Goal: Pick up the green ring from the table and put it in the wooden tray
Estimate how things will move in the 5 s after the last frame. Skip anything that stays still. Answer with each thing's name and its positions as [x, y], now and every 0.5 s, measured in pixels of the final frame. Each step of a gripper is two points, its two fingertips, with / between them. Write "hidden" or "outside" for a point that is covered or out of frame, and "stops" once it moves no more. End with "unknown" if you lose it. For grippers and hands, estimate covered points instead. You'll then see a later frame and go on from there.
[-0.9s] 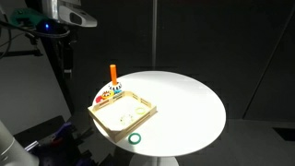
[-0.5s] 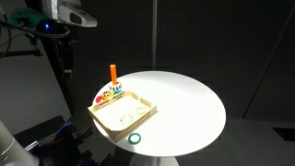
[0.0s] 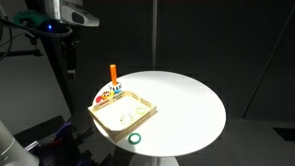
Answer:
gripper: [69, 80]/[66, 69] [90, 89]/[88, 79] [115, 108]/[112, 95] [129, 120]/[125, 105] [130, 122]/[126, 107] [140, 132]/[135, 116] [139, 138]/[135, 123] [140, 141]/[135, 126] [140, 141]/[135, 127] [140, 137]/[134, 124] [140, 138]/[134, 125]

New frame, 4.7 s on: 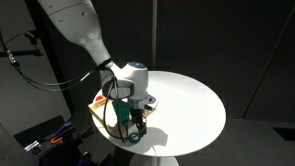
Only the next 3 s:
green ring: [135, 138] [134, 138] [134, 138] [135, 139] [135, 140] [138, 133] [138, 113]
gripper: [140, 137]/[134, 124] [140, 139]/[134, 126] [139, 143]/[133, 129] [139, 142]/[134, 132] [139, 144]/[136, 134] [143, 139]/[139, 129] [143, 117]/[139, 109]

